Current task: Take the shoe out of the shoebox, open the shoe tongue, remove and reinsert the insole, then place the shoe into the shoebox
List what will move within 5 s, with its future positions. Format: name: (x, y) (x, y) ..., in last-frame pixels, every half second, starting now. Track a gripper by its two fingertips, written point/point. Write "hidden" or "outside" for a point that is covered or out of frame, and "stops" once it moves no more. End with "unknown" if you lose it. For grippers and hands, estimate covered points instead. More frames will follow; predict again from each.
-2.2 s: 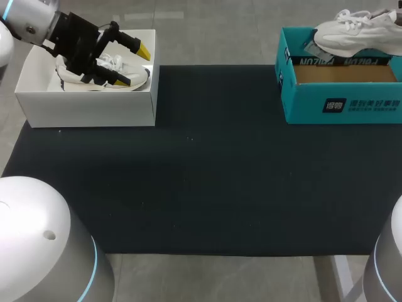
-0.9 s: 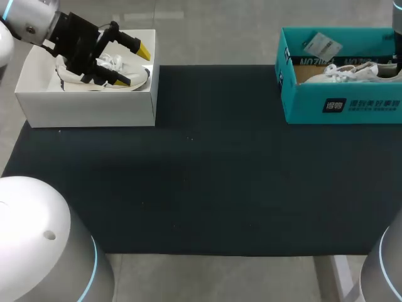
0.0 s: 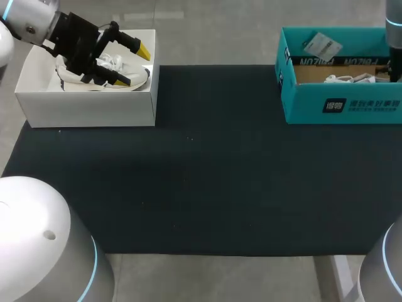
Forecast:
left gripper: (129, 86)/(150, 60) (129, 86)/(150, 60) (129, 86)/(150, 60) (127, 84)/(148, 59) (111, 75)/(134, 56) (80, 62)/(108, 52) (65, 52)/(97, 48) (56, 55)/(88, 54) (41, 50)/(72, 53) (38, 51)/(69, 55) (43, 53)/(72, 56)
right gripper: (389, 90)/(400, 91) (385, 76)/(401, 78) (374, 71)/(401, 74) (366, 73)/(401, 76) (366, 76)/(401, 79) stops

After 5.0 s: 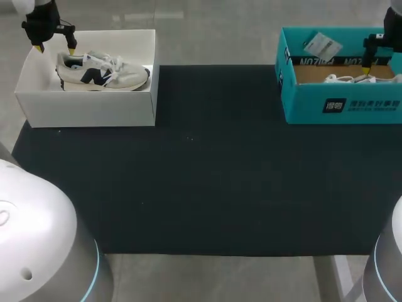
white sneaker with black logo: (100, 74) (100, 74) (100, 74) (100, 74) (100, 74) (100, 74) (100, 74) (99, 74) (95, 65) (90, 47) (84, 31)
left gripper: (43, 53)/(72, 56) (45, 53)/(74, 56) (49, 55)/(73, 57) (50, 58)/(67, 59) (51, 60)/(66, 62) (52, 63)/(68, 65) (53, 68)/(69, 69) (56, 72)/(67, 71) (56, 67)/(61, 66) (48, 53)/(53, 52) (40, 38)/(44, 36)

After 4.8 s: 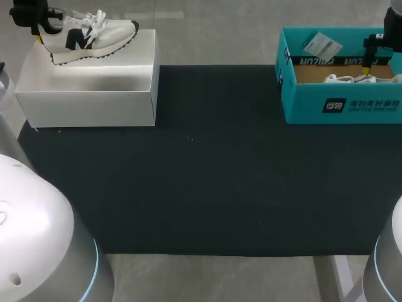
white sneaker with black logo: (87, 38) (81, 21) (85, 22) (96, 24) (111, 33) (120, 46) (124, 53) (129, 61) (162, 68) (197, 79) (217, 87)
left gripper: (42, 43)/(47, 42) (36, 30)/(40, 28) (39, 29)/(43, 27) (46, 28)/(52, 27) (58, 37)/(63, 35) (65, 51)/(70, 50) (68, 56)/(73, 55) (71, 62)/(76, 61) (101, 71)/(106, 70) (134, 85)/(139, 84) (153, 96)/(158, 94)

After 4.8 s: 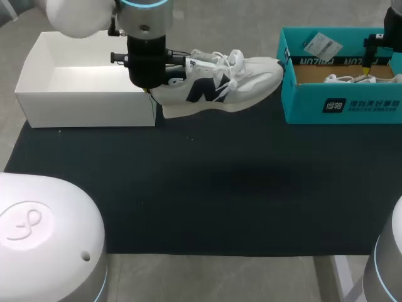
white sneaker with black logo: (214, 86) (222, 89) (222, 89) (236, 111) (241, 135) (245, 160) (248, 176) stops
left gripper: (150, 94)/(155, 93) (158, 98)/(163, 97) (158, 98)/(163, 97) (170, 116)/(177, 116) (178, 137)/(187, 137) (186, 158)/(196, 157) (190, 174)/(204, 173) (188, 177)/(211, 174) (181, 170)/(218, 164) (175, 160)/(214, 150) (173, 157)/(207, 140)

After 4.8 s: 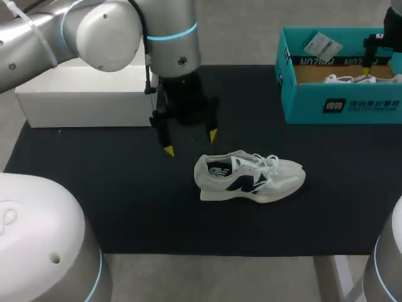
left gripper: (174, 157)/(212, 143) (171, 157)/(201, 135) (169, 157)/(190, 128) (169, 157)/(179, 124) (173, 167)/(174, 135) (182, 178)/(179, 147) (194, 185)/(189, 155) (206, 191)/(199, 163) (211, 192)/(204, 163) (213, 189)/(207, 161) (212, 187)/(206, 159)

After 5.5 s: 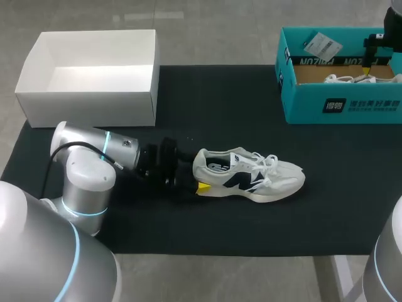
right gripper: (366, 76)/(401, 79) (335, 91)/(373, 96) (309, 104)/(347, 109) (290, 113)/(328, 118) (272, 121)/(309, 126) (248, 137)/(286, 143) (230, 158)/(268, 162) (220, 164)/(256, 161) (228, 164)/(260, 160) (245, 162)/(264, 160) (263, 160)/(269, 160)

